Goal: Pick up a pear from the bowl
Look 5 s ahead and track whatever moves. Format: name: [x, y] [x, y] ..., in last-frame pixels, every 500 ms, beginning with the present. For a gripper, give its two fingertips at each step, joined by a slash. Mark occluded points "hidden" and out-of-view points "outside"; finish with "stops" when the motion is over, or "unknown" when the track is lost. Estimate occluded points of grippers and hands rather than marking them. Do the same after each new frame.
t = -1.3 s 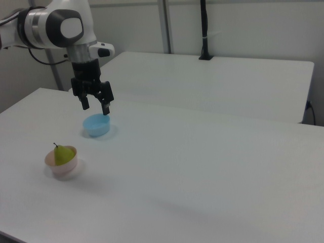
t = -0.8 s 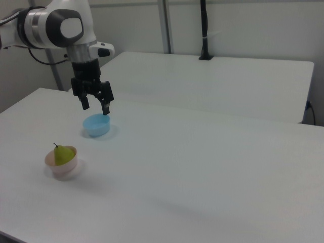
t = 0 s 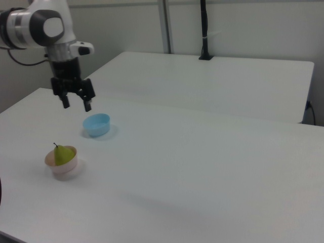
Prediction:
green pear: [63, 155] [63, 155] [63, 155] [62, 155] [61, 155] [62, 155] [62, 155] [69, 153] [84, 149] [100, 144] [109, 145]
gripper: [90, 111]/[70, 108] [73, 125]/[52, 124] [73, 147]/[53, 147] [73, 158]/[53, 158] [70, 158]/[52, 159] [71, 156]/[53, 157] [69, 158]/[55, 159] [68, 157]/[56, 157] [67, 137]/[54, 137] [97, 136]/[84, 135] [116, 155]/[103, 154]

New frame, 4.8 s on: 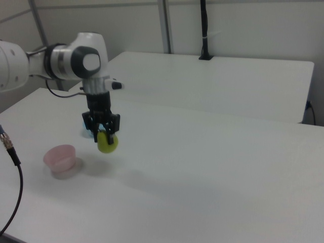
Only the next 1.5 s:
green pear: [107, 142] [110, 147] [112, 153] [114, 157]
gripper: [110, 144]/[98, 142] [120, 161]/[104, 159] [122, 138]/[103, 136] [120, 112]/[100, 110]

